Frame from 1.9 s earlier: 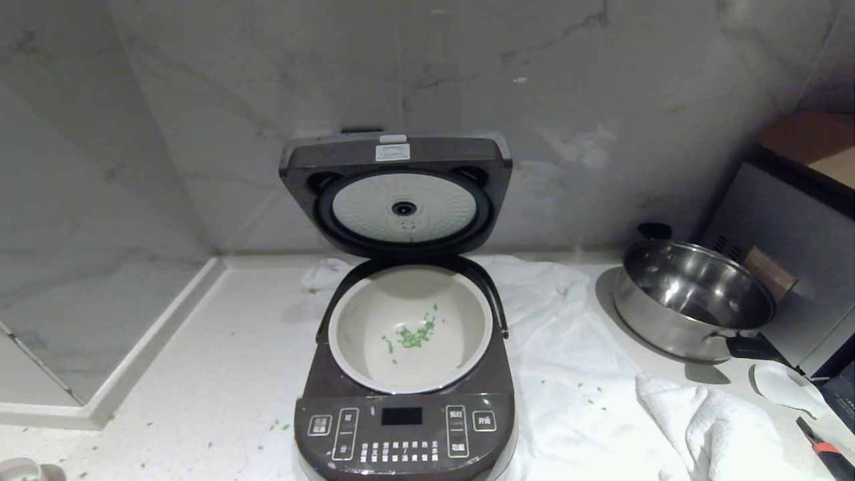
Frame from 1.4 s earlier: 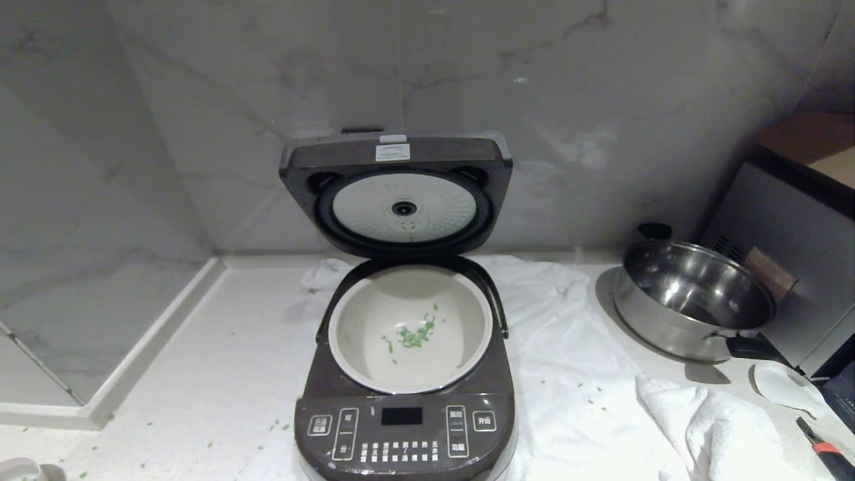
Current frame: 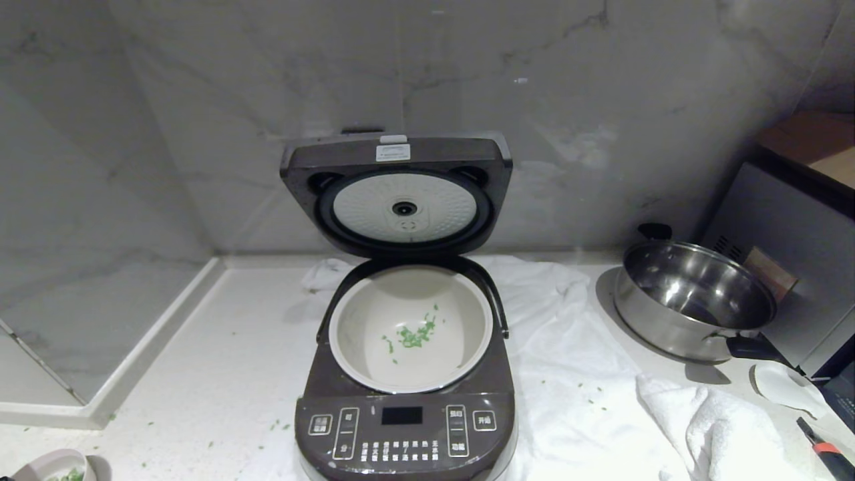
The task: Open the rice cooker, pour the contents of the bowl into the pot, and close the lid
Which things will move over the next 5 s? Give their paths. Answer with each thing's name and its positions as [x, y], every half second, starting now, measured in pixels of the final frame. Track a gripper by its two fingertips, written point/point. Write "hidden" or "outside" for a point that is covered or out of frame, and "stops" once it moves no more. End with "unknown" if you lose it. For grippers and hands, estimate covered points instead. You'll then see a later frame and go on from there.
pink bowl: [49, 480] [81, 472] [110, 466] [135, 450] [144, 434] [154, 404] [165, 371] [179, 341] [196, 315] [226, 301] [263, 295]
robot's left gripper: outside outside outside [114, 467]/[117, 466] [120, 446]/[122, 445] [129, 414]/[131, 414] [140, 381]/[142, 380] [154, 351]/[157, 350] [168, 327]/[170, 326] [203, 298]/[205, 297] [238, 293]/[240, 292]

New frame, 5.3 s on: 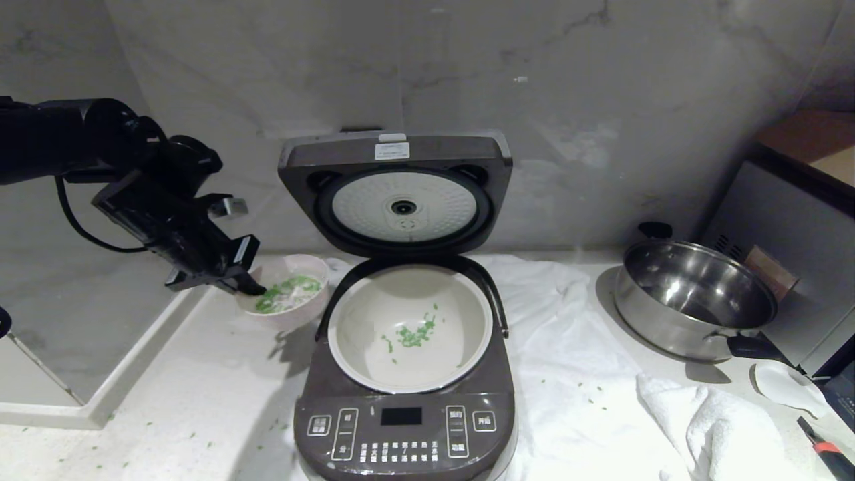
pink bowl: [283, 291] [310, 300] [338, 309] [370, 307] [355, 302] [339, 298] [329, 304] [336, 303] [346, 302] [356, 300] [363, 297]
brown rice cooker: [403, 321] [407, 321] [411, 321] [427, 321] [417, 319] [406, 321] stops
robot's left gripper: [257, 299]/[259, 298] [287, 310]/[290, 310] [314, 317]/[317, 317] [341, 319]/[343, 318] [330, 311]/[332, 310] [310, 306]/[312, 306] [299, 312]/[301, 311] [288, 330]/[290, 329] [308, 324]/[310, 323] [328, 314]/[331, 313] [331, 316]/[334, 315]

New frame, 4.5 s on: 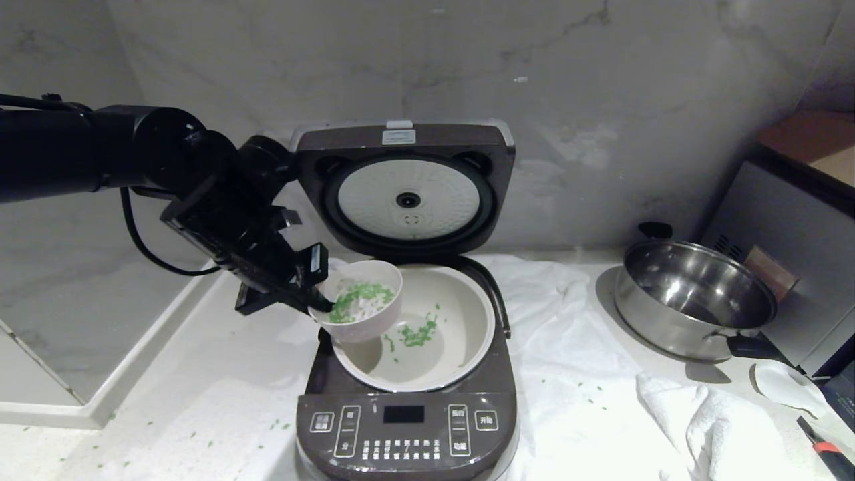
pink bowl: [355, 301] [363, 297] [370, 294] [383, 294] [395, 294] [402, 295] [400, 292] [405, 278] [415, 274] [417, 282] [407, 276]
robot's left gripper: [327, 315]/[330, 314] [330, 317]/[332, 316] [346, 309]/[348, 308] [360, 306]/[362, 305] [374, 307]/[376, 307] [379, 307]/[381, 306] [382, 297]/[384, 297] [385, 282]/[387, 282] [398, 276]/[399, 276] [395, 276]/[396, 276] [381, 274]/[383, 274]

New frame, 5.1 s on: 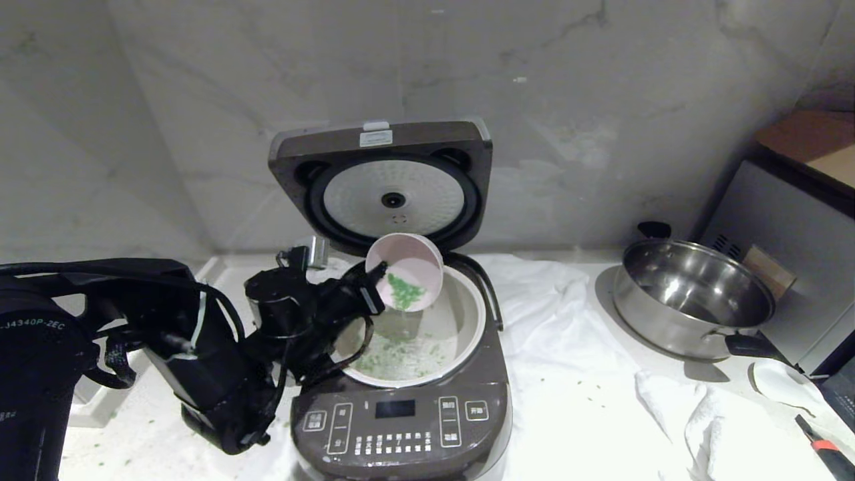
pink bowl: [403, 273] [396, 249] [398, 262] [402, 261] [402, 258] [394, 273] [355, 294] [267, 322] [208, 338] [180, 388] [148, 434]
robot's left gripper: [378, 269]/[380, 269] [369, 242]/[371, 242] [372, 256]/[373, 256] [381, 263]/[383, 263] [373, 241]/[375, 241] [367, 262]/[369, 262] [331, 287]/[333, 287] [234, 319]/[236, 319] [179, 344]/[181, 343] [150, 396]/[153, 395] [117, 451]/[120, 450]

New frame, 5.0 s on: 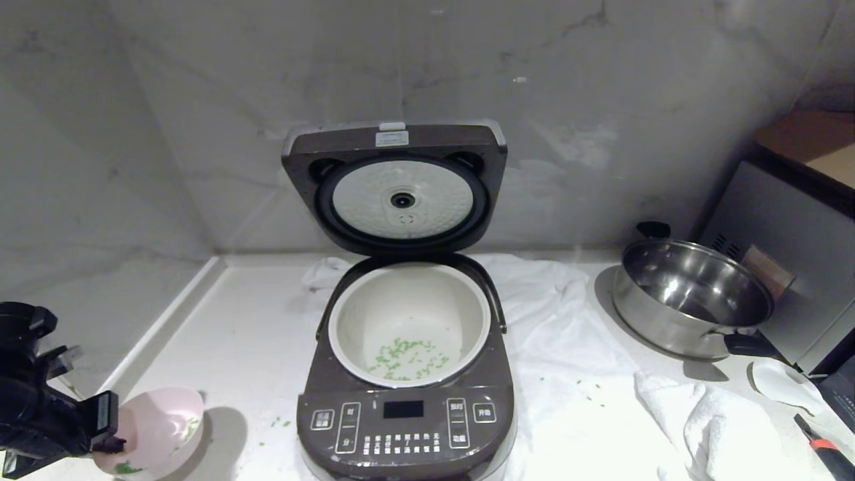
pink bowl: [148, 434] [116, 442] [91, 462] stops
robot's left gripper: [117, 451]/[120, 450] [84, 468]/[87, 466] outside outside outside/[82, 451] [25, 454]/[92, 417] [130, 415]/[189, 411] [194, 326]/[246, 341] [41, 260]/[116, 277] outside/[19, 394] outside

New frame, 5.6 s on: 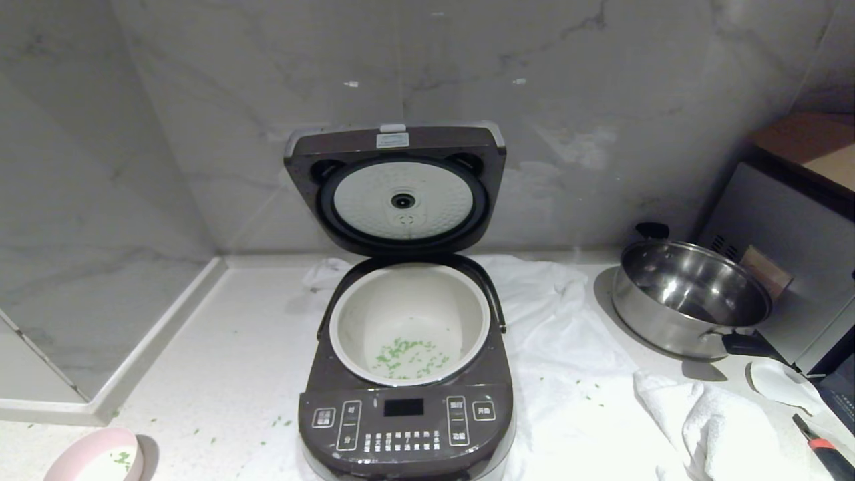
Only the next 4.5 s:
pink bowl: [91, 462] [95, 458] [116, 436] [222, 393] [334, 356] [445, 340] [497, 345] [508, 363] [514, 375] [514, 374]
brown rice cooker: [402, 314] [402, 310] [403, 293] [513, 296] [641, 311] [790, 351] [854, 379] [854, 404] [854, 420] [854, 419]
robot's left gripper: outside outside outside outside outside outside outside outside outside [5, 447]/[9, 447]

